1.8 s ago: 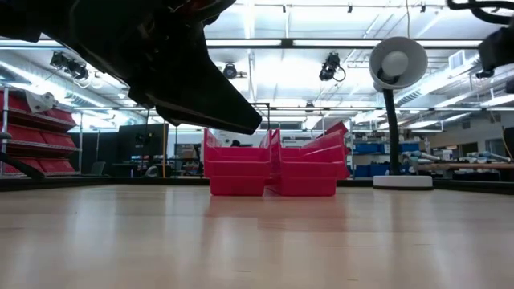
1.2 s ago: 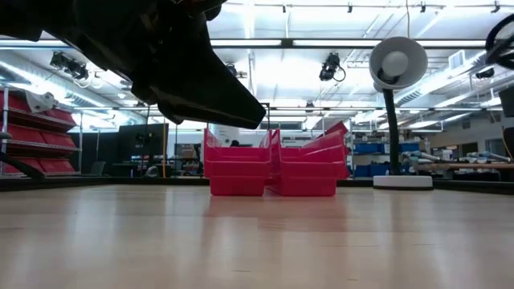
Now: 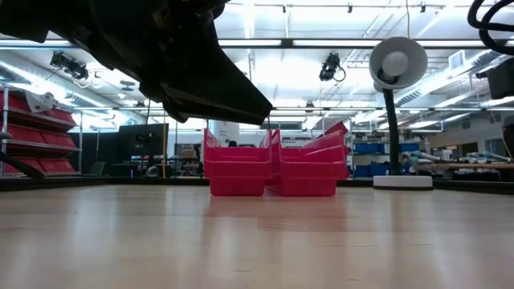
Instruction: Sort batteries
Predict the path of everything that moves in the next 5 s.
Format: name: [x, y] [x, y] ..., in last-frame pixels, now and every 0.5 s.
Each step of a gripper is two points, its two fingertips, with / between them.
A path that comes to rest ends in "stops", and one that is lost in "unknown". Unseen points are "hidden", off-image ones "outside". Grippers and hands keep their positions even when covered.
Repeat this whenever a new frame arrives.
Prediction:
black and copper battery: hidden hidden hidden hidden [345, 69] [308, 73] hidden hidden hidden hidden hidden
robot's left gripper: [264, 119]/[269, 111] [264, 120]/[270, 111] [264, 120]/[270, 111] [265, 119]/[271, 110] [269, 115]/[276, 106] [268, 117]/[275, 108] [267, 119]/[273, 111] [256, 134]/[262, 129] [259, 131]/[264, 125] stops
robot's right gripper: outside outside outside [511, 148]/[509, 149] [331, 62]/[331, 62] [302, 73]/[303, 74] [296, 93]/[299, 97] [341, 83]/[342, 89] [459, 110]/[452, 117] outside outside

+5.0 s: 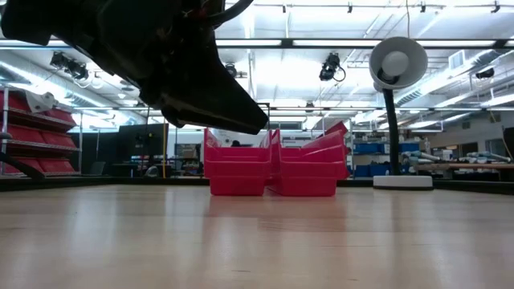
robot's left gripper: [259, 129]/[265, 122] [262, 125]/[268, 117] [263, 124]/[269, 116] [263, 124]/[269, 115] [266, 121]/[273, 112] stops

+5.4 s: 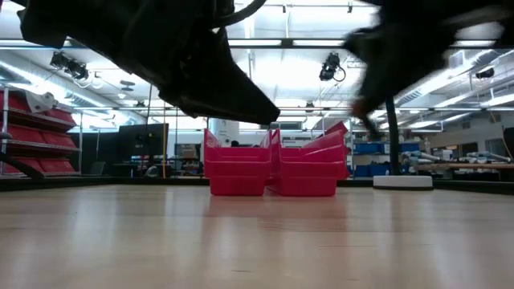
black and copper battery: [365, 119] [278, 106] hidden hidden hidden hidden hidden hidden hidden hidden hidden
robot's left gripper: [272, 119]/[277, 115] [244, 152]/[249, 155] [234, 160]/[238, 165] [229, 165]/[232, 171] [235, 161]/[240, 167] [248, 153]/[255, 155] [248, 153]/[257, 152] stops
robot's right gripper: [367, 117]/[362, 117] [248, 90]/[249, 90] [246, 97]/[249, 95] [275, 91]/[276, 89] [385, 100]/[381, 100] outside outside outside outside outside outside

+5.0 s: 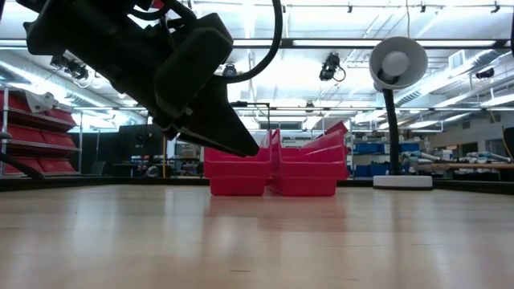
black and copper battery: hidden hidden hidden hidden hidden [379, 25] [318, 59] [299, 105] hidden hidden hidden
robot's left gripper: [247, 153]/[256, 151] [247, 153]/[256, 151] [251, 146]/[261, 142] [248, 140]/[257, 132] [257, 111]/[269, 101] [254, 110]/[266, 104] [230, 101]/[239, 99] [206, 109]/[213, 112] [208, 124]/[216, 127] [204, 123]/[210, 126] [203, 137]/[208, 141]
robot's right gripper: outside outside outside outside outside [402, 18]/[402, 18] [310, 63]/[311, 63] [294, 108]/[294, 108] [291, 114]/[293, 114] [303, 115]/[302, 115] [328, 150]/[328, 150]

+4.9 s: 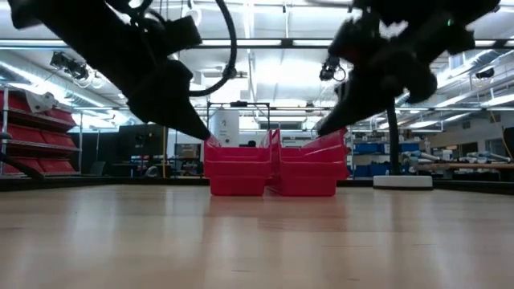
red plastic bin: [238, 165] [234, 165] [227, 165] [223, 165] [222, 165] [222, 165] [222, 165] [226, 165] stops
red plastic bin: [306, 165] [302, 166] [296, 166] [293, 166] stops
robot's left gripper: [203, 131]/[208, 135] [201, 151]/[207, 154] [207, 151]/[215, 154] [210, 152]/[219, 155] [230, 138]/[238, 140] [228, 99]/[235, 98] [177, 137]/[183, 138] [187, 149]/[193, 149] [192, 146]/[199, 145] [193, 145]/[200, 144] [198, 140]/[206, 138]
robot's right gripper: [320, 133]/[320, 133] [312, 179]/[312, 179] [297, 175]/[297, 175] [296, 174]/[296, 174] [294, 173]/[294, 173] [295, 172]/[295, 172] [297, 173]/[297, 173] [293, 169]/[293, 169] [290, 166]/[290, 166] [287, 162]/[287, 162] [286, 161]/[286, 161]

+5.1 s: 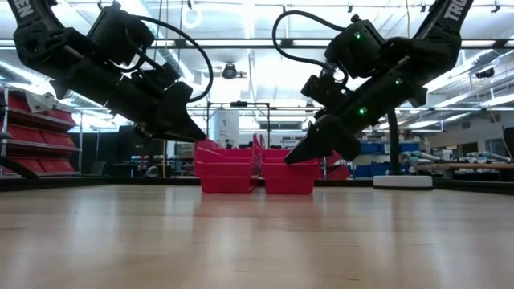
robot's left gripper: [198, 141]/[206, 138] [210, 124]/[216, 119] [202, 107]/[207, 101] [178, 65]/[178, 57] [175, 56]/[175, 48] [154, 49]/[155, 42] [149, 59]/[146, 51] [148, 61]/[145, 56] [150, 48]/[148, 44] [130, 35]/[127, 29] [129, 50]/[125, 45]
robot's right gripper: [287, 161]/[287, 161] [275, 141]/[275, 141] [284, 93]/[284, 93] [332, 35]/[332, 35] [382, 19]/[382, 19] [392, 20]/[392, 20] [406, 6]/[406, 6] [414, 13]/[414, 13] [426, 14]/[426, 14] [424, 10]/[424, 10] [416, 40]/[416, 40]

